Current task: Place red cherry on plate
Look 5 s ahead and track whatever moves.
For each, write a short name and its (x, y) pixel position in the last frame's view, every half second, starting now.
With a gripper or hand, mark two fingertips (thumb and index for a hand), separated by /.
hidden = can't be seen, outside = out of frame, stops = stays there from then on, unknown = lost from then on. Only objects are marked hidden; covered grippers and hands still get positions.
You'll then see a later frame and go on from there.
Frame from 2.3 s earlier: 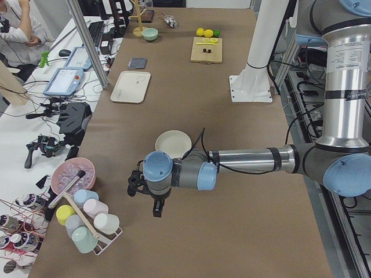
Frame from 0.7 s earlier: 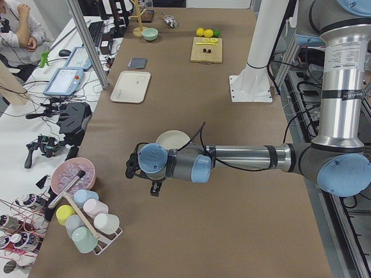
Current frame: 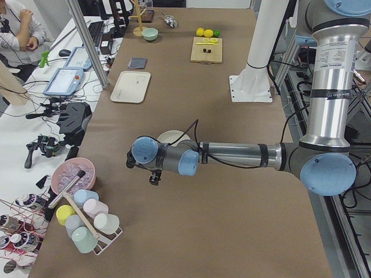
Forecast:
cream round plate: (173, 144) (173, 144) (173, 144) (173, 144) (173, 144) (173, 144) (173, 144) (174, 141) (175, 138) (175, 132) (172, 106)
robot's left gripper: (159, 180)/(164, 160) (161, 169)/(167, 152) (160, 172)/(166, 155) (162, 169)/(167, 153) (164, 167)/(169, 152) (165, 167)/(169, 153) (167, 165)/(170, 153) (169, 160)/(171, 155) (170, 157)/(171, 157) (169, 148)/(169, 148) (166, 122)/(166, 121)

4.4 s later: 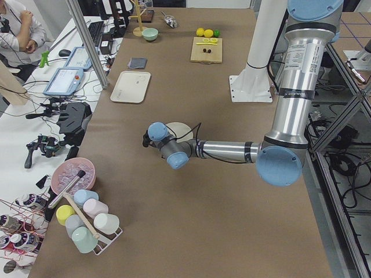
cream round plate: (175, 136) (172, 110) (170, 90) (173, 89) (175, 87) (177, 87) stops
robot's left gripper: (170, 151)/(170, 151) (166, 126)/(166, 125) (168, 97)/(168, 96) (176, 88)/(176, 87) (176, 93)/(176, 93) (176, 99)/(177, 99) (178, 101)/(178, 100) (176, 102)/(177, 91) (169, 98)/(169, 85) (158, 105)/(158, 90) (146, 131)/(148, 115)

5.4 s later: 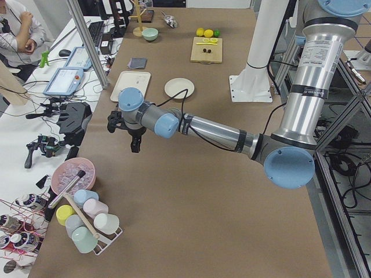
robot's right gripper: (184, 7)/(185, 5) (184, 16)/(184, 11) (189, 28)/(189, 23) (196, 42)/(196, 36) (200, 46)/(201, 40) (201, 49)/(202, 43) (202, 52)/(203, 45) (203, 53)/(204, 47) (204, 53)/(204, 48) stops

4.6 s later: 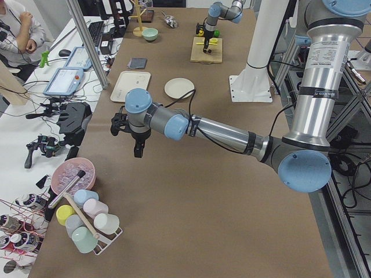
dark red cherry pair: (207, 50) (203, 46) (199, 42) (192, 40) (183, 40) (181, 55) (180, 69) (184, 82) (187, 88) stops
robot's left gripper: (140, 155)/(144, 138) (142, 155)/(146, 138) (142, 155)/(146, 137) (142, 153)/(147, 135) (147, 156)/(151, 138) (150, 158)/(154, 140) (152, 159)/(155, 141) (153, 159)/(156, 141) (154, 159)/(157, 141) stops
robot's right gripper: (204, 53)/(204, 50) (204, 51)/(204, 50) (198, 43)/(198, 42) (187, 36)/(187, 34) (179, 42)/(180, 40) (176, 57)/(177, 55) (176, 71)/(176, 69) (182, 84)/(182, 82) (184, 90)/(184, 88) (182, 92)/(182, 86) (179, 85)/(180, 76)

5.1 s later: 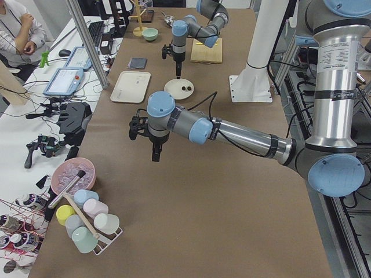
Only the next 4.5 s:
green-handled reacher tool: (60, 43) (60, 43) (60, 43) (60, 43) (60, 43) (60, 43) (57, 43) (46, 42) (42, 41) (43, 41)
hand on the left: (22, 14)/(28, 16) (29, 11)/(35, 13) (36, 8)/(42, 10) (37, 17)/(43, 20) (36, 30)/(41, 34) (39, 45)/(43, 50) (40, 56)/(44, 60) (23, 55)/(25, 59) (17, 53)/(18, 58) (18, 50)/(20, 56)
hand on the right: (27, 45)/(24, 50) (27, 45)/(23, 50) (27, 46)/(22, 50) (29, 45)/(25, 50) (33, 45)/(30, 50) (35, 45)/(35, 50) (37, 44)/(39, 49) (39, 39)/(41, 45) stops
robot's left gripper: (156, 159)/(159, 140) (156, 158)/(159, 139) (158, 158)/(160, 139) (158, 168)/(160, 149) (159, 181)/(162, 162) (160, 192)/(163, 172) (159, 204)/(161, 182) (161, 211)/(162, 188) (162, 214)/(163, 191) (161, 216)/(162, 194)
robot's right gripper: (178, 79)/(179, 70) (176, 52)/(176, 45) (172, 30)/(172, 24) (175, 14)/(176, 8) (176, 4)/outside outside outside outside outside outside

